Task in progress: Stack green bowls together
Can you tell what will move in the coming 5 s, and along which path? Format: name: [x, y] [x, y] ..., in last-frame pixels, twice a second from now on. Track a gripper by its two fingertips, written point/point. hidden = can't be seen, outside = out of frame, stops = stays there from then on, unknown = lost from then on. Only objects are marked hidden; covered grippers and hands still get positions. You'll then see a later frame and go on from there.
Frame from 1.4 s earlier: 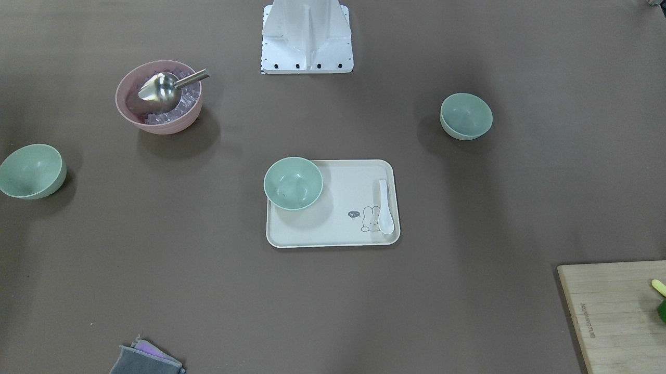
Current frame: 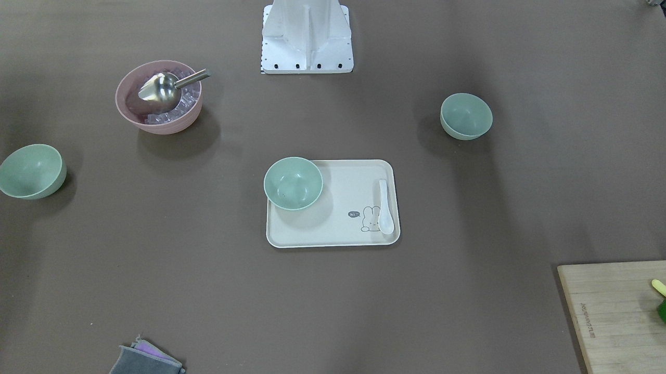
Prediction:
green bowl: [32, 171] [32, 171] [32, 171] [32, 171] [32, 171] [38, 171] [44, 170] [132, 174] [226, 178] [283, 181] [287, 180]
robot's left gripper: outside outside outside outside outside outside outside/[650, 133] [572, 133]/[541, 132] [521, 127]/[491, 127] [510, 124]/[480, 123] [505, 124]/[476, 123]
robot's right gripper: outside outside outside outside [12, 176]/outside [8, 178]/outside [27, 182]/[26, 182] [120, 197]/[118, 197] [226, 182]/[224, 182] [265, 178]/[263, 178] [271, 176]/[252, 175]

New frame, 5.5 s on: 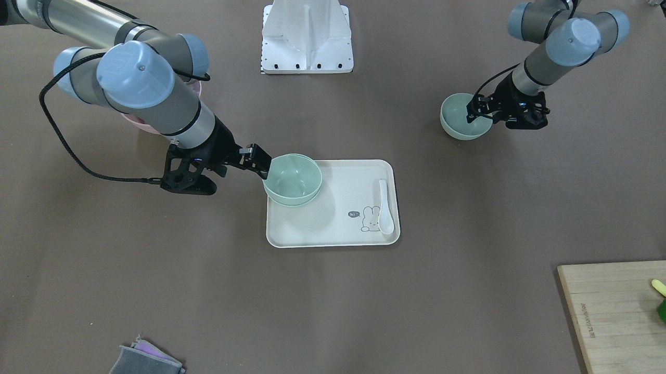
green bowl: [466, 116] [441, 121] [395, 132] [338, 147] [287, 161] [289, 165] [291, 169] stops
robot's left gripper: [489, 122]/[467, 121] [452, 125]/[451, 125] [367, 136]/[366, 136] [330, 150]/[328, 150] [315, 159]/[314, 159] [332, 164]/[307, 163] [460, 178]/[425, 174] [617, 171]/[579, 160] outside/[648, 141] outside/[652, 135] outside/[652, 136]
robot's right gripper: [253, 179]/[215, 178] [182, 195]/[143, 195] [99, 208]/[58, 212] [64, 205]/[22, 210] [58, 205]/[17, 209] [55, 205]/[14, 210] [27, 205]/outside outside outside outside outside

